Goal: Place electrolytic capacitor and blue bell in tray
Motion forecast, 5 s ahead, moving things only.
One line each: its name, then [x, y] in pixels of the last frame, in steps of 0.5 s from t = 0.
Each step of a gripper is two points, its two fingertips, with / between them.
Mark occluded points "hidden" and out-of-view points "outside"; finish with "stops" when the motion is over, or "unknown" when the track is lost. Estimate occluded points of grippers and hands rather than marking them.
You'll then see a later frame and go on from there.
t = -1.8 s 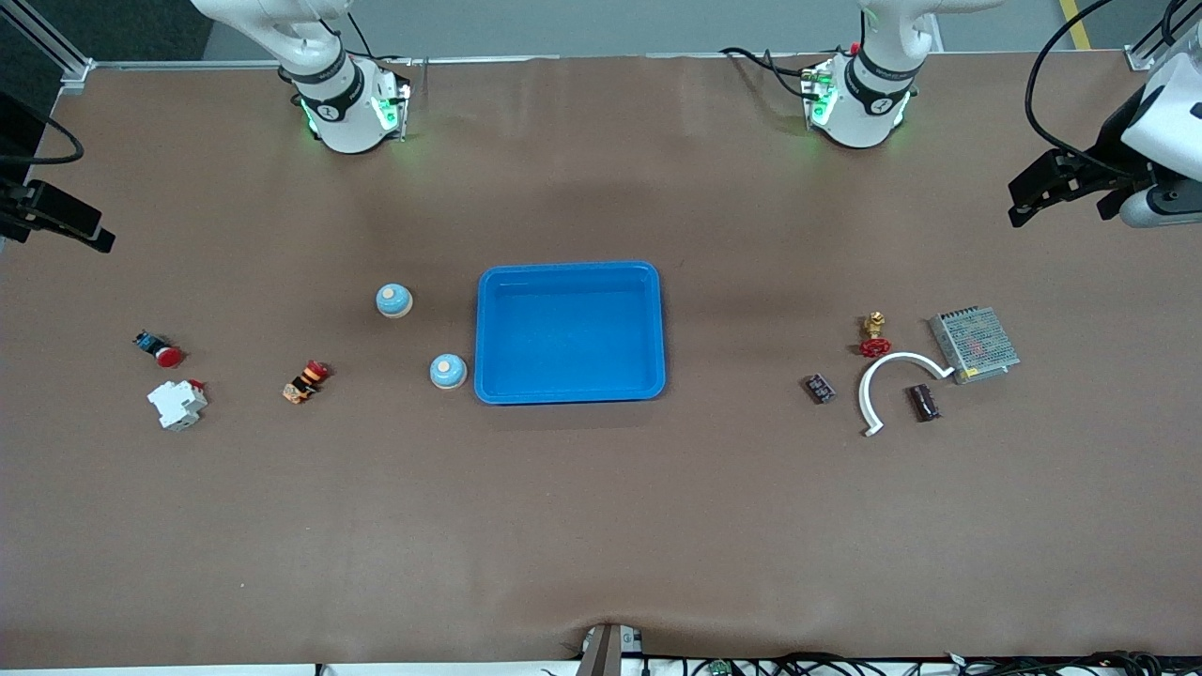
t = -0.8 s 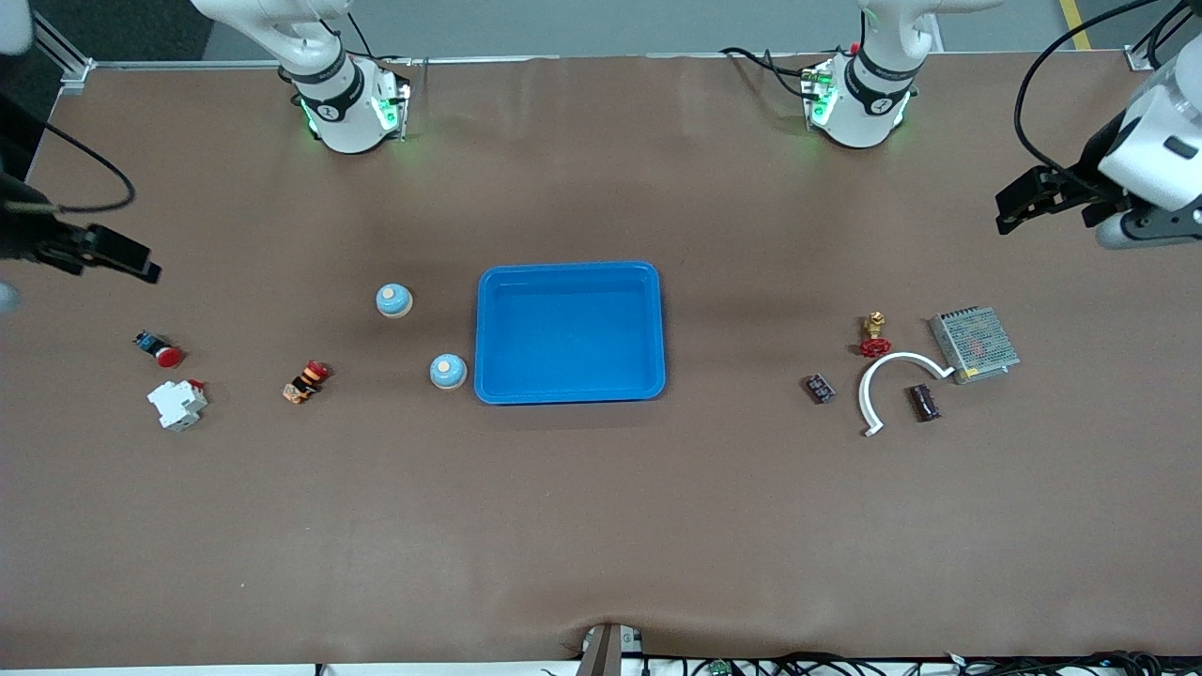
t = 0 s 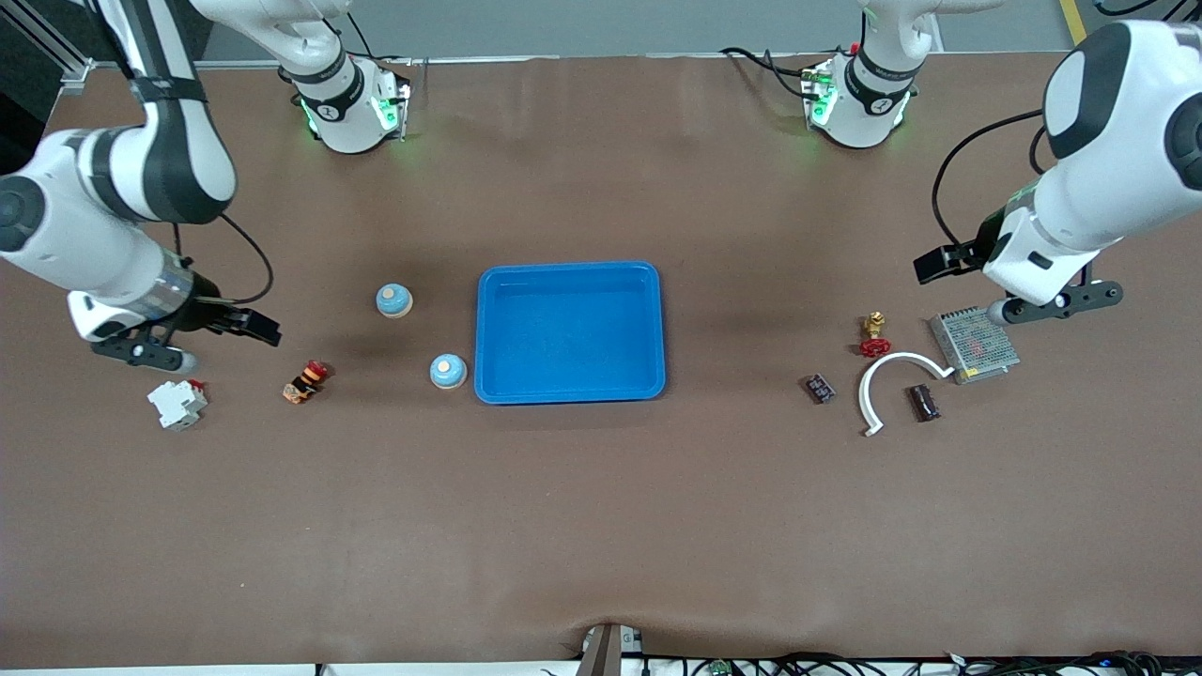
blue bell: [393, 300] [393, 300] [393, 300] [393, 300] [393, 300] [393, 300] [393, 300] [394, 302] [394, 302] [400, 311] [436, 308]
black electrolytic capacitor: [819, 389] [819, 389] [819, 389] [819, 389] [819, 389] [819, 389] [819, 389] [817, 394] [739, 373] [642, 327] [602, 301]
robot's left gripper: [923, 278]/[986, 265] [882, 298]/[940, 280] [848, 313]/[901, 290] [833, 322]/[880, 297] [824, 344]/[863, 314] [814, 381]/[846, 351] [810, 396]/[837, 370] [808, 400]/[820, 389] [732, 385]/[744, 374] [636, 338]/[649, 327] [604, 308]/[616, 298]
robot's right gripper: [223, 331]/[275, 341] [292, 343]/[338, 357] [334, 345]/[377, 359] [353, 325]/[395, 338] [374, 307]/[415, 321] [372, 300]/[413, 313] [374, 297]/[415, 311] [382, 294]/[415, 305] [384, 295]/[413, 304] [390, 303]/[418, 313] [432, 297]/[459, 313]

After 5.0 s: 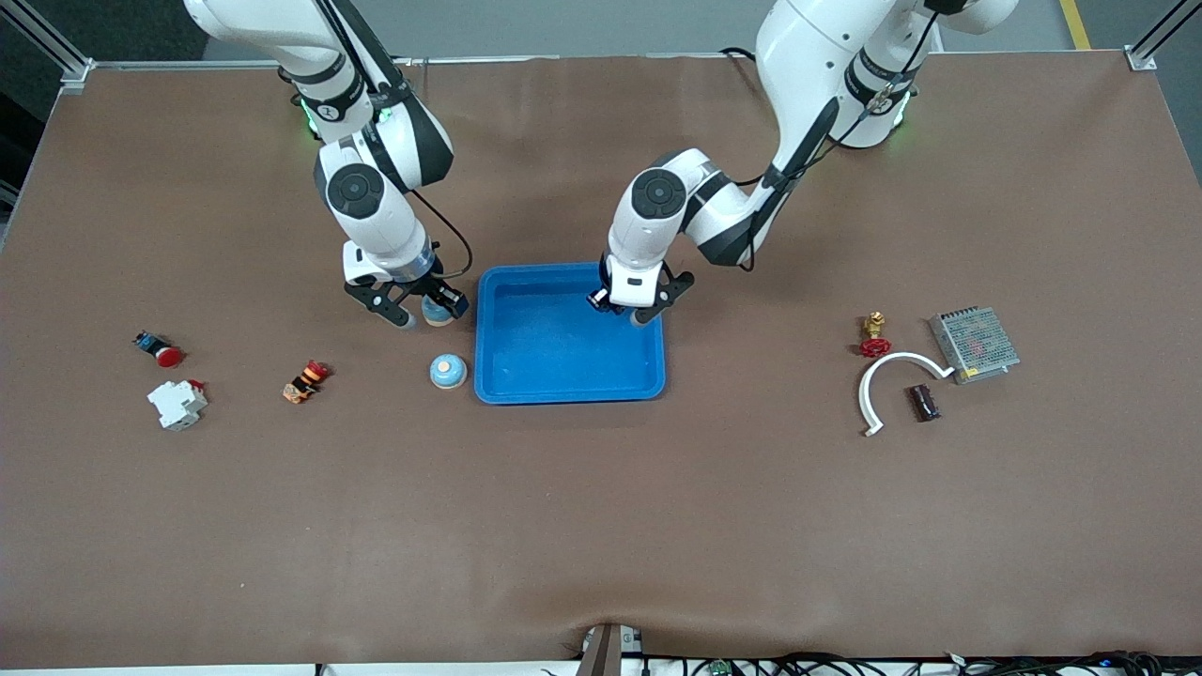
blue bell: [438, 308] [483, 302] [503, 310] stops
robot's left gripper: [604, 308]/[616, 298] [602, 306]/[615, 295] [596, 313]/[623, 291] [618, 342]/[654, 309] [731, 404]/[767, 367] [862, 441]/[901, 405] [936, 428]/[980, 397] [948, 424]/[990, 395] [917, 422]/[951, 403] [910, 412]/[934, 401] [922, 415]/[937, 408]
robot's right gripper: [432, 297]/[458, 313] [476, 289]/[501, 308] [499, 297]/[522, 316] [504, 300]/[526, 320] [496, 293]/[527, 322] [455, 316]/[491, 347] [409, 346]/[445, 376] [424, 357]/[460, 385] [429, 359]/[465, 386] [430, 360]/[465, 388] [437, 366]/[461, 384]

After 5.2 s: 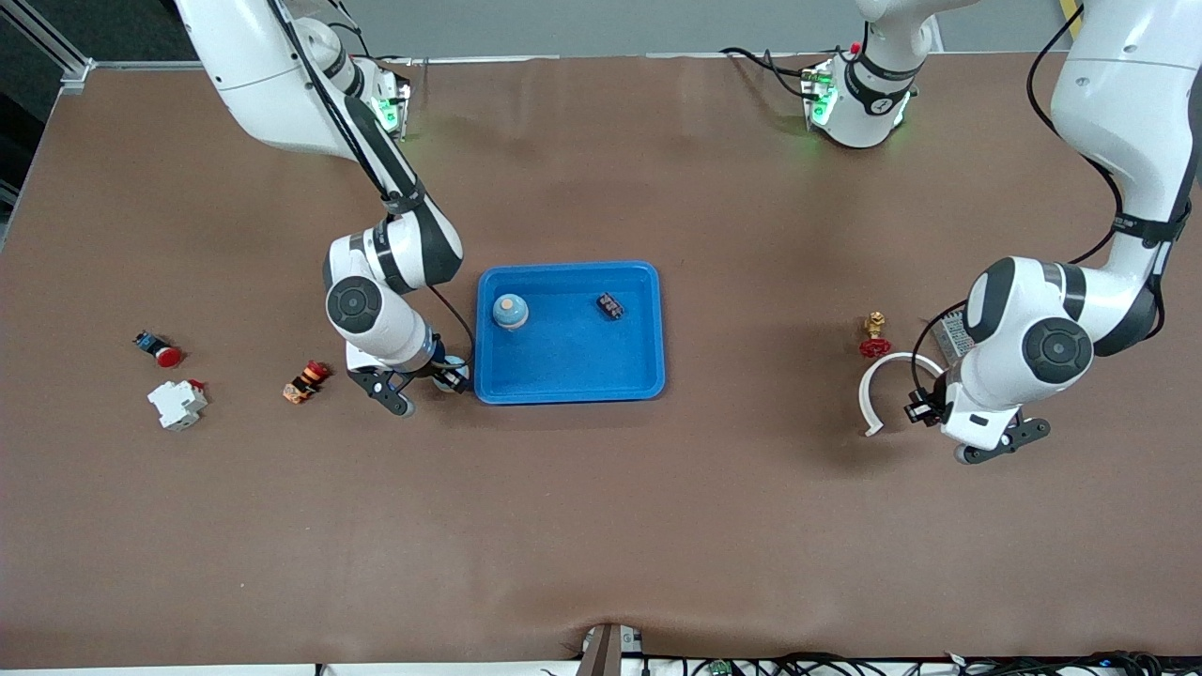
blue bell: [447, 372] [438, 370] [438, 368] [478, 355] [508, 353] stops
dark brown electrolytic capacitor: [920, 407] [848, 404] [733, 387] [672, 377] [630, 367] [617, 361] [622, 358] stops
robot's left gripper: [917, 414]/[932, 407] [848, 411]/[863, 404] [743, 395]/[757, 386] [673, 381]/[686, 371] [637, 368]/[647, 357] [623, 364]/[631, 352] [613, 390]/[637, 356] [694, 429]/[732, 390] [801, 437]/[850, 400] [882, 429]/[939, 396] [933, 410]/[997, 383]
robot's right gripper: [437, 366]/[461, 384] [422, 363]/[447, 382] [427, 360]/[450, 382] [468, 343]/[489, 367] [501, 339]/[522, 362] [506, 345]/[526, 368] [505, 345]/[525, 368] [502, 347]/[523, 369] [496, 346]/[521, 373] [490, 335]/[523, 370] [449, 341]/[486, 376]

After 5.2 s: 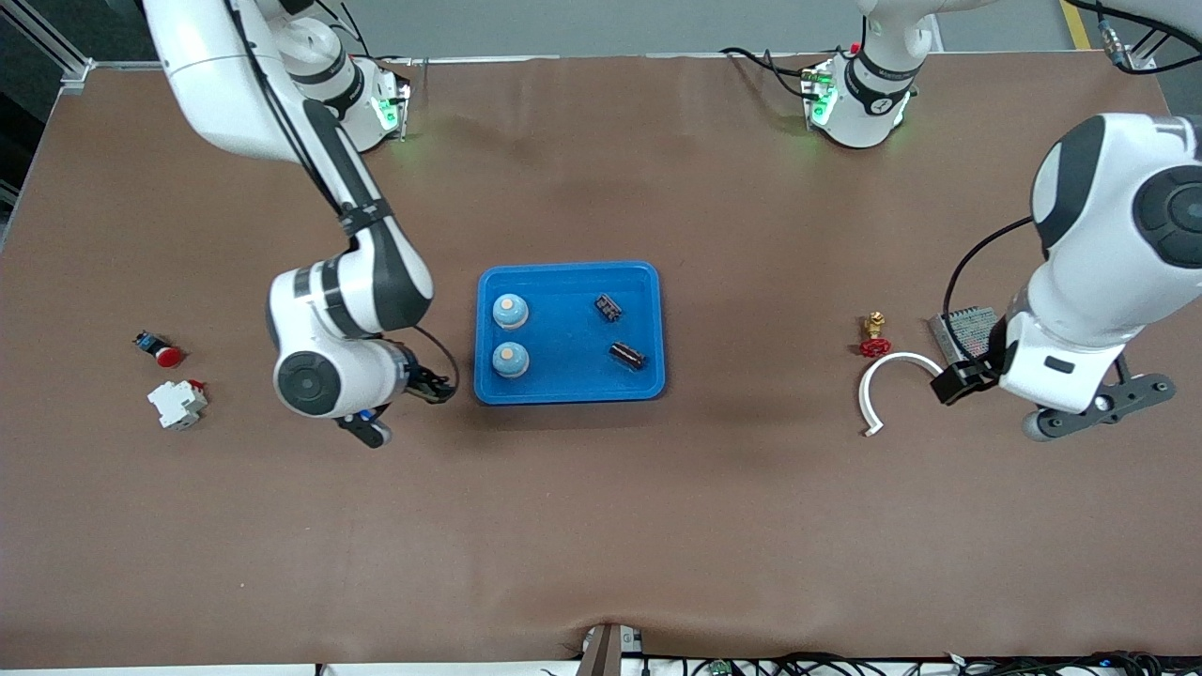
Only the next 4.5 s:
robot's left gripper: [949, 398]/[1016, 374] [972, 378]/[1043, 355] [988, 336]/[1068, 322] [1024, 267]/[1110, 255] [1029, 240]/[1115, 232] [1012, 232]/[1096, 226] [995, 229]/[1076, 225] [996, 216]/[1078, 213] stops
robot's right gripper: [401, 349]/[443, 380] [300, 372]/[351, 394] [202, 384]/[261, 396] [153, 370]/[218, 379] [112, 338]/[183, 347] [17, 285]/[99, 291] [11, 259]/[92, 266] [13, 262]/[92, 269] [16, 235]/[92, 243] [19, 220]/[95, 227]

